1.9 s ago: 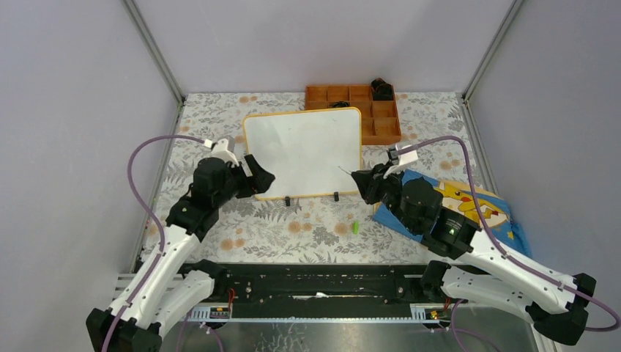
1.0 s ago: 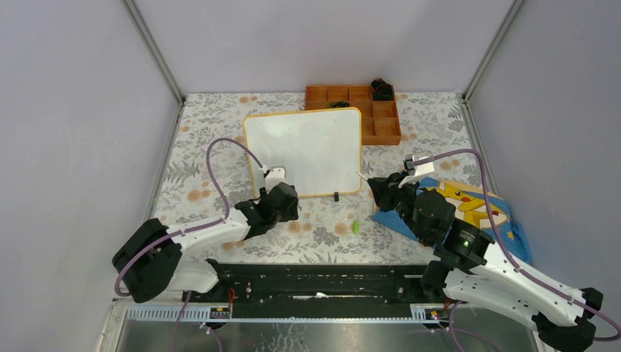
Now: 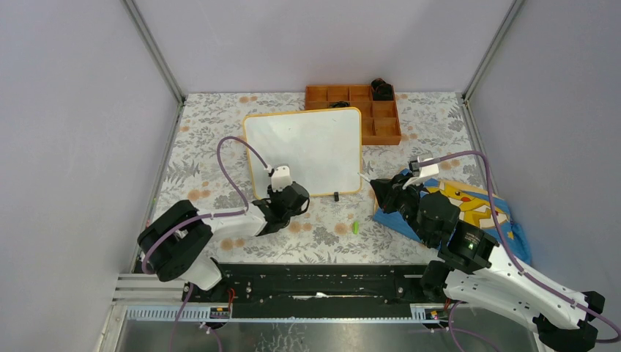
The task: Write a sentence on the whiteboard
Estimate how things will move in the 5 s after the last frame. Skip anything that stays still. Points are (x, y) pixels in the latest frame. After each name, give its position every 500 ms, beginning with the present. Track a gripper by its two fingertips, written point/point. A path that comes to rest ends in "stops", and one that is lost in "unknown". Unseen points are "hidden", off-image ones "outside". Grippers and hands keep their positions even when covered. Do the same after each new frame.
yellow-framed whiteboard: (304, 154) (304, 153) (316, 158) (326, 164) stops
white marker pen: (373, 183) (372, 183) (372, 184) (373, 185) (371, 187) (362, 190) (354, 193) (346, 195) (341, 195) stops
robot's left gripper: (285, 202)/(295, 201) (288, 202)/(291, 201) (299, 207)/(301, 207) (308, 214)/(311, 214) (305, 219)/(318, 217) (283, 205)/(309, 205) (258, 168)/(277, 166) (253, 159)/(269, 159) (238, 152)/(255, 140) (213, 168)/(230, 148) (227, 160)/(247, 150)
robot's right gripper: (372, 180)/(375, 180) (372, 181)/(374, 181) (371, 182)/(374, 181) (373, 183)/(376, 182) (373, 185)/(375, 185) (367, 189)/(370, 188) (354, 190)/(356, 189) (347, 193)/(349, 192) (342, 193)/(344, 191) stops

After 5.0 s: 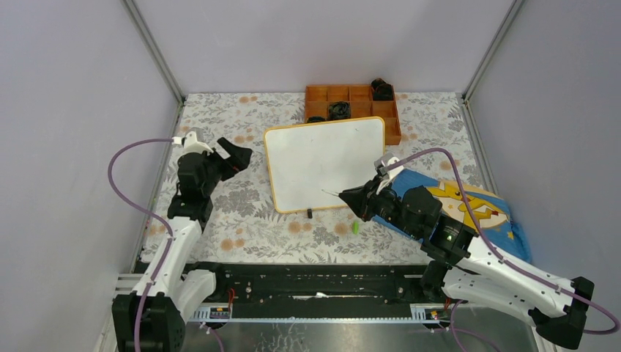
white marker pen: (339, 195) (337, 196) (336, 197) (335, 198) (331, 198) (327, 197) (323, 193) (317, 180) (305, 163) (297, 157) (294, 155)
robot's left gripper: (230, 159)/(249, 148) (243, 155)/(253, 148) (263, 155)/(270, 155) (268, 158)/(272, 158) stops
robot's right gripper: (340, 193)/(342, 191) (342, 192)/(344, 191) (341, 193)/(343, 192) (336, 196)/(338, 194) (330, 194)/(332, 193) (327, 194)/(329, 193) (324, 193)/(326, 191) (321, 174)/(323, 173) (303, 159)/(306, 158) (295, 153)/(298, 152) (292, 151)/(295, 151)

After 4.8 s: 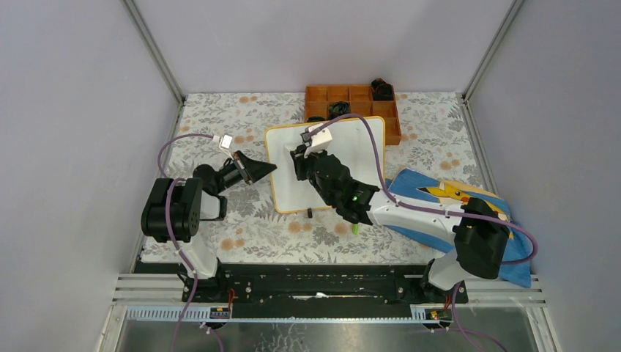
white marker pen: (294, 155) (295, 155) (297, 158) (301, 161) (305, 155) (306, 153) (303, 160) stops
robot's right gripper: (292, 151)/(295, 150) (294, 151)/(296, 150) (296, 156)/(299, 155) (301, 159)/(303, 158) (304, 153)/(306, 152) (304, 150)/(307, 149) (303, 156)/(305, 156) (300, 168)/(303, 167) (307, 160)/(310, 159) stops

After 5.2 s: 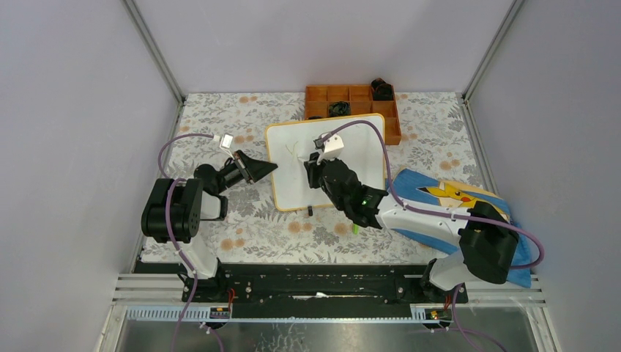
white marker pen: (307, 164) (310, 164) (310, 160) (307, 160) (308, 163) (316, 157) (314, 157) (314, 159) (318, 164) (321, 162) (322, 156)
robot's right gripper: (306, 162)/(309, 161) (311, 163)/(314, 162) (310, 158)/(313, 157) (306, 158)/(309, 157) (307, 162)/(310, 161) (316, 153)/(318, 153) (314, 155)/(317, 154) (314, 157)/(317, 157) (318, 164)/(321, 163) (321, 162)/(323, 162) (321, 154)/(324, 153)

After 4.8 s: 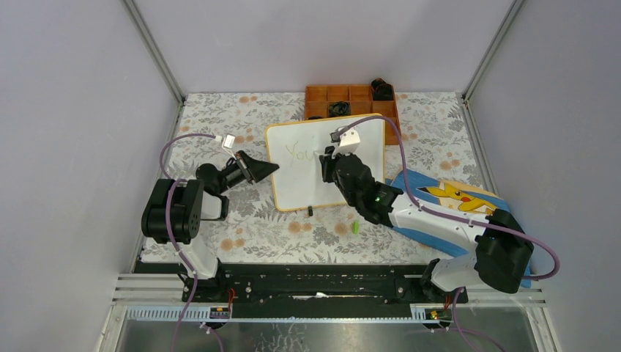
white marker pen: (322, 158) (321, 154) (330, 153) (336, 152) (333, 152) (333, 158) (340, 159) (344, 157) (343, 156) stops
robot's right gripper: (322, 156)/(325, 155) (320, 151)/(323, 151) (335, 150)/(337, 149) (336, 151)/(339, 150) (333, 149)/(335, 148) (331, 157)/(334, 156) (339, 159)/(342, 158) (346, 153)/(349, 152) (344, 155)/(346, 155) (340, 153)/(343, 152) (338, 156)/(340, 155)

